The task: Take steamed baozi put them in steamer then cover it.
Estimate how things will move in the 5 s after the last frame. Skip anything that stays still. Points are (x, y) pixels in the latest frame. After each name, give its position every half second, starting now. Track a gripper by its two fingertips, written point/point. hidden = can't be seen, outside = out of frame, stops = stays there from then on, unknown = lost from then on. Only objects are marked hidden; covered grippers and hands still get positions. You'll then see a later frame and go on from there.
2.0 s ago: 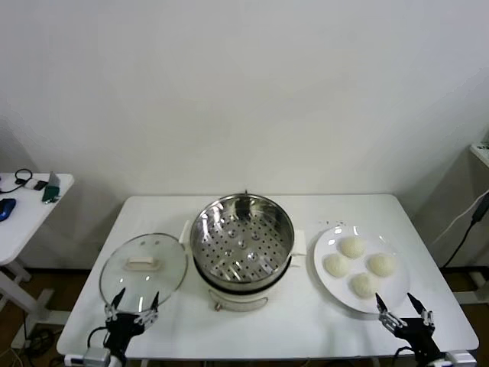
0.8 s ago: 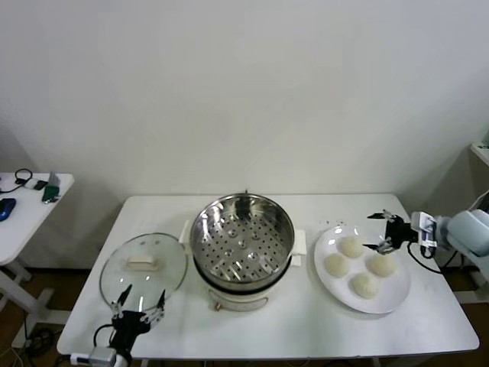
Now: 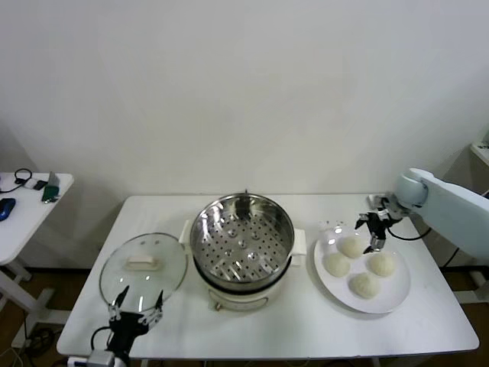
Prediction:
white baozi: (351, 246) (351, 246) (351, 246) (351, 244) (348, 240) (340, 200) (278, 181) (266, 196) (254, 211) (244, 222) (244, 222)
robot's right gripper: (353, 231)/(360, 255) (350, 234)/(356, 258) (350, 238)/(356, 260) (349, 240)/(354, 258) (348, 224)/(355, 243) (324, 181)/(336, 201) (256, 179)/(276, 193) (236, 205)/(256, 214) (233, 217)/(253, 225) (232, 208)/(258, 221) (298, 183)/(317, 207)

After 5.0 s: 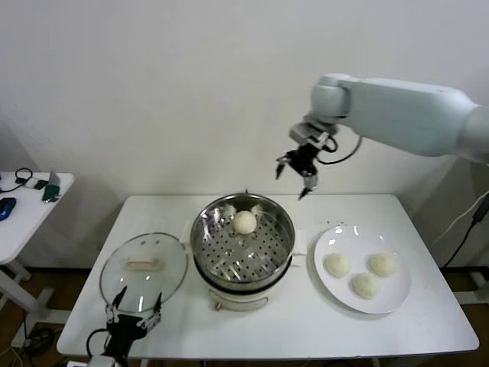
white baozi: (336, 265) (336, 265) (336, 265) (336, 265) (336, 265) (336, 255) (319, 210) (252, 196) (224, 225) (216, 237) (214, 239)
robot's right gripper: (298, 183)/(317, 207) (343, 228)/(350, 255) (341, 247)/(347, 274) (334, 253)/(340, 279) (333, 258)/(338, 278) (335, 252)/(340, 270) (312, 187)/(318, 206) (236, 197)/(243, 217) (214, 221)/(220, 240) (209, 228)/(216, 250) (234, 215)/(245, 244)

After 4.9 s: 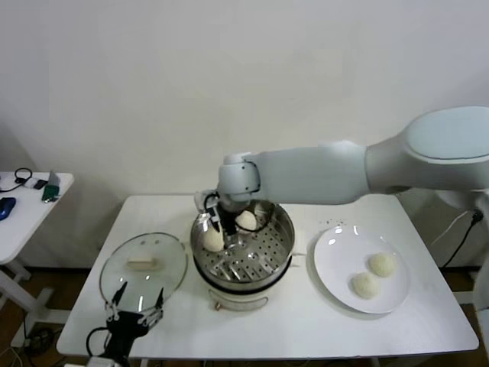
white baozi: (365, 285) (365, 285) (365, 285) (365, 285) (365, 285) (363, 282) (346, 243) (302, 217) (259, 236) (247, 253) (238, 266)
robot's left gripper: (127, 288)/(162, 293) (133, 288)/(168, 294) (135, 289)/(170, 295) (136, 293)/(171, 298) (136, 292)/(171, 298) (136, 292)/(171, 298) (136, 294)/(171, 300) (132, 294)/(167, 299) (127, 294)/(163, 299) stops
robot's right gripper: (220, 221)/(230, 249) (323, 217)/(336, 247) (360, 266)/(370, 298) (372, 275)/(379, 305) (366, 273)/(372, 302) (360, 275)/(366, 299) (351, 240)/(359, 262) (278, 198)/(298, 219) (236, 250)/(262, 260) (227, 264)/(251, 271) (222, 251)/(253, 261)

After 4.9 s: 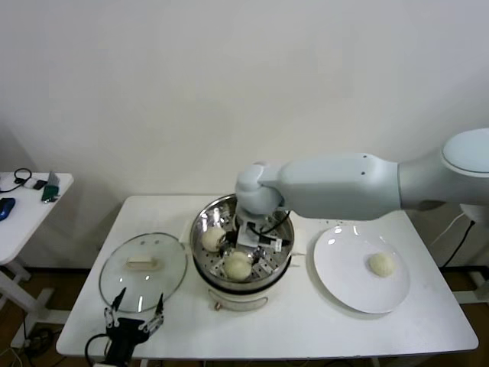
white baozi: (382, 265) (382, 265) (382, 265) (382, 265) (382, 265) (383, 264) (372, 235) (317, 216) (274, 220) (267, 239) (265, 241)
robot's left gripper: (126, 293)/(162, 298) (128, 291)/(164, 296) (135, 294)/(169, 299) (137, 297)/(171, 303) (137, 297)/(172, 303) (137, 297)/(172, 303) (138, 296)/(172, 301) (141, 291)/(175, 298) (138, 291)/(172, 297) stops
robot's right gripper: (219, 257)/(250, 266) (287, 211)/(311, 234) (366, 225)/(379, 253) (383, 250)/(393, 277) (381, 254)/(390, 281) (381, 259)/(387, 279) (371, 235)/(378, 255) (310, 183)/(317, 205) (269, 215)/(277, 239) (262, 232)/(271, 254) (262, 226)/(271, 254)

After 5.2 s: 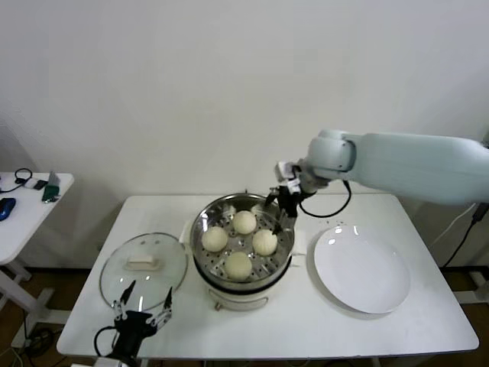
glass lid with white handle: (144, 273) (144, 273) (144, 273) (144, 273) (144, 273) (144, 273) (144, 273) (144, 273) (144, 272) (134, 270) (114, 243)
robot's left gripper: (136, 287)/(171, 292) (136, 275)/(171, 280) (128, 261)/(164, 267) (115, 263)/(151, 269) (105, 261)/(131, 275) (120, 264)/(132, 280) (130, 254)/(136, 269) (133, 247)/(137, 262) (136, 251)/(138, 259) (135, 254)/(135, 255) (102, 230)/(103, 232)
robot's right gripper: (266, 208)/(272, 237) (299, 149)/(284, 174) (359, 157)/(333, 172) (394, 236)/(365, 242) (388, 292)/(358, 292) (373, 312)/(343, 312) (370, 317)/(339, 317) (369, 322)/(338, 322) (369, 324)/(338, 323) stops

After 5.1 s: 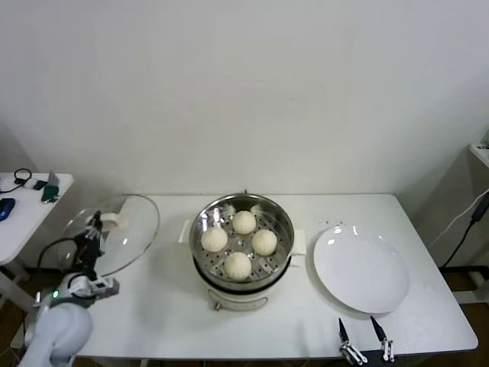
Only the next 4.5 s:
glass lid with white handle: (109, 236) (151, 219) (215, 220) (248, 226) (245, 235) (244, 236) stops
robot's left gripper: (97, 221)/(99, 222) (131, 197)/(132, 199) (197, 198)/(198, 200) (235, 201)/(236, 203) (238, 209)/(238, 211) (237, 212)/(238, 214) (235, 212)/(236, 214) (236, 214)/(237, 216) (237, 216)/(237, 218) (233, 208)/(236, 222)
robot's right gripper: (369, 325)/(337, 326) (368, 319)/(335, 320) (365, 314)/(333, 315) (371, 313)/(339, 314) (374, 312)/(342, 313) stops

